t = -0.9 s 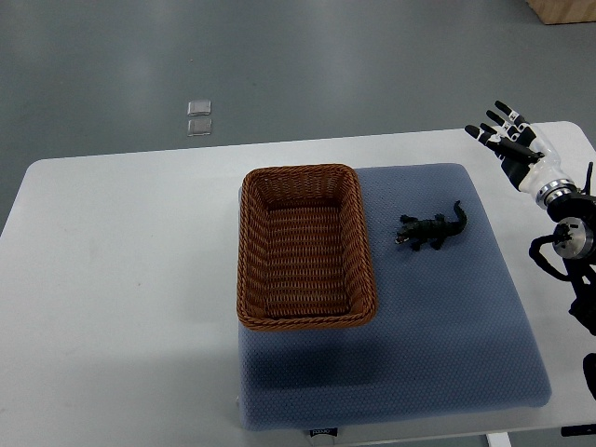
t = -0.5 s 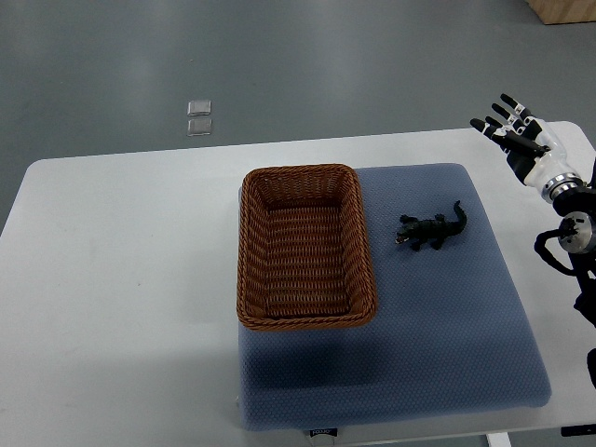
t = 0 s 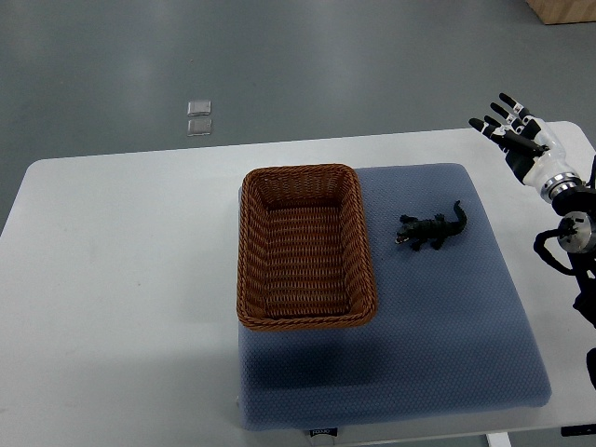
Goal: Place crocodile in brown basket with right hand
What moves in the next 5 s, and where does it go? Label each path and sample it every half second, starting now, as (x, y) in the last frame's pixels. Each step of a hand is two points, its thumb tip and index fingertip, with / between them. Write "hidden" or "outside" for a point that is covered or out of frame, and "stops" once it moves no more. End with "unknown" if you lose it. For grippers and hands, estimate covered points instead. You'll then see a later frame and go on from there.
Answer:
white and black robot hand: (470, 121)/(500, 95) (475, 114)/(507, 87) (479, 110)/(511, 81) (482, 106)/(515, 76) (484, 105)/(517, 74) (486, 106)/(518, 73) (485, 111)/(513, 72) (472, 134)/(486, 77) (460, 179)/(444, 113) (444, 247)/(396, 192) (452, 250)/(403, 200)

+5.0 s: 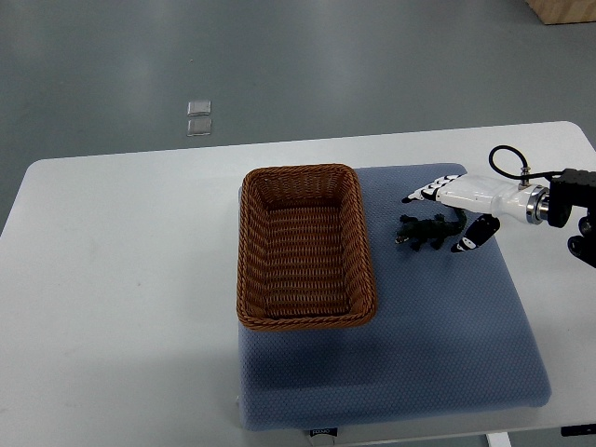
dark green toy crocodile: (432, 228) (432, 228) (435, 220) (439, 211) (441, 195) (403, 154) (327, 166) (301, 212) (309, 240) stops
white and black robot hand: (453, 250)/(403, 200) (449, 245)/(407, 211) (452, 235)/(414, 207) (456, 225)/(422, 202) (456, 208)/(428, 188) (416, 169)/(391, 148) (342, 179)/(315, 159) (313, 222)/(284, 203) (318, 229)/(268, 183) (350, 166)/(323, 108) (414, 128)/(421, 68)

